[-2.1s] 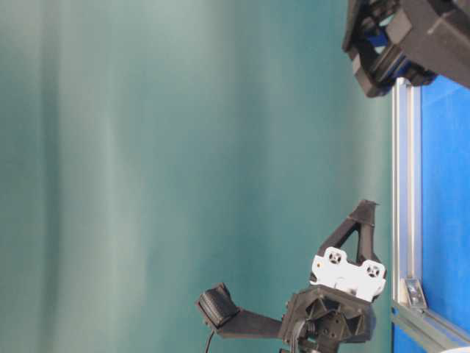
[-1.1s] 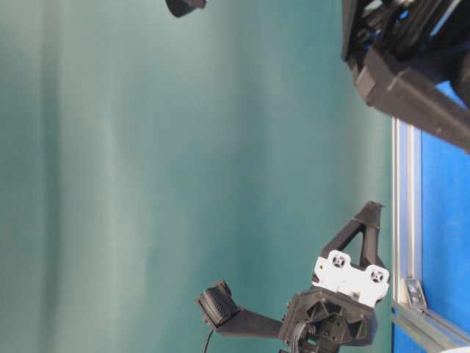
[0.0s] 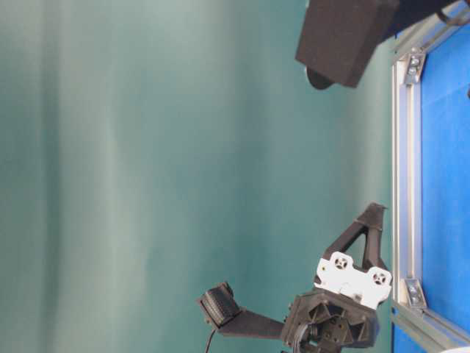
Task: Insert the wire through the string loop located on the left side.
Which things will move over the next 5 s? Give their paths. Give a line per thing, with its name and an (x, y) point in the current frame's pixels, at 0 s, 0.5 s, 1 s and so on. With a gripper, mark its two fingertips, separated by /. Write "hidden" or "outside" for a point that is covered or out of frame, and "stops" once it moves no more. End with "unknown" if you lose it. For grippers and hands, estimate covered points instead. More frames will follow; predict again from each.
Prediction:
black USB wire: (452, 19) (446, 20) (438, 21) hidden hidden hidden hidden (455, 191) (458, 224) (461, 256) (461, 278)
right gripper: outside outside outside outside outside outside outside (457, 180)/(447, 186) (460, 209)/(452, 215) (463, 239)/(456, 244) (464, 259)/(456, 265)

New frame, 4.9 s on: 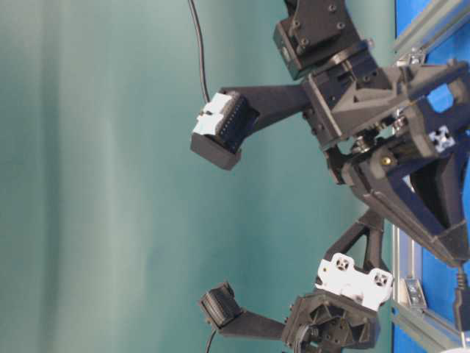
black USB wire: (462, 278) (460, 276) (460, 276) (460, 276) (458, 279) (465, 345) hidden hidden hidden hidden hidden
left gripper: (380, 207)/(377, 205) (380, 207)/(377, 205) (380, 207)/(377, 205) (380, 207)/(377, 205) (380, 207)/(377, 205) (380, 207)/(377, 205) (380, 207)/(377, 205) (369, 284)/(366, 283) outside outside outside
right gripper: (464, 260)/(457, 265) (461, 259)/(454, 264) (461, 259)/(454, 264) (461, 259)/(454, 264) (460, 262)/(452, 267) (468, 332)/(462, 336) (469, 350)/(465, 352) stops

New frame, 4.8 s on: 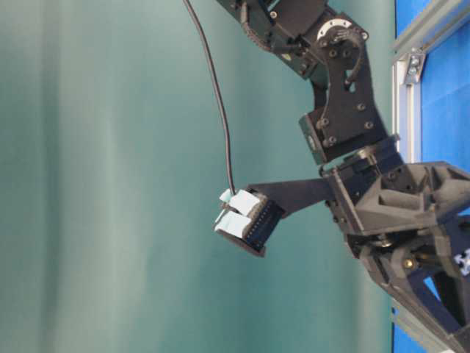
black USB wire: hidden hidden hidden hidden hidden hidden hidden (468, 344) (458, 341) stops
right gripper: (469, 350)/(466, 352) (469, 350)/(466, 352) (469, 350)/(466, 352) (469, 350)/(466, 352) (469, 350)/(466, 352) (469, 350)/(466, 352) (469, 351)/(462, 344) (469, 352)/(459, 339) (469, 352)/(457, 338) stops

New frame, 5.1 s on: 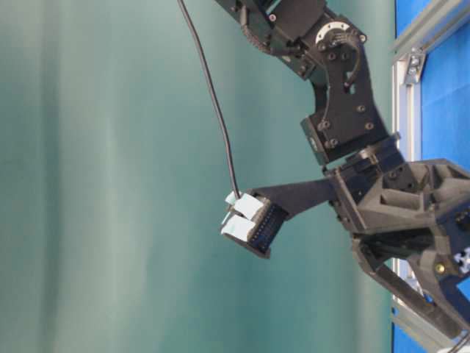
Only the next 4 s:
right gripper: (469, 352)/(455, 337) (469, 352)/(455, 337) (468, 352)/(454, 337) (438, 352)/(402, 332) (340, 339)/(322, 312) stops

